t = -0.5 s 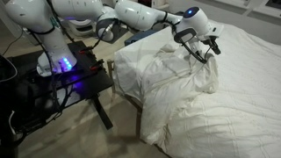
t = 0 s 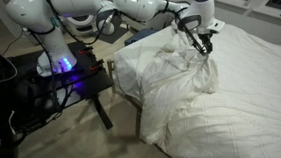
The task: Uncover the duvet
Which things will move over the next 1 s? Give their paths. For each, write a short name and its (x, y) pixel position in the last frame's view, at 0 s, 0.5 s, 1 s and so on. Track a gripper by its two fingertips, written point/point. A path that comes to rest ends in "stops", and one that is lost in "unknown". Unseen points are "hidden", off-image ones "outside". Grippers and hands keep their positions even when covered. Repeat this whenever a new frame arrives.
gripper: (208, 53)/(204, 45) (199, 47)/(195, 39) (190, 44)/(185, 36)

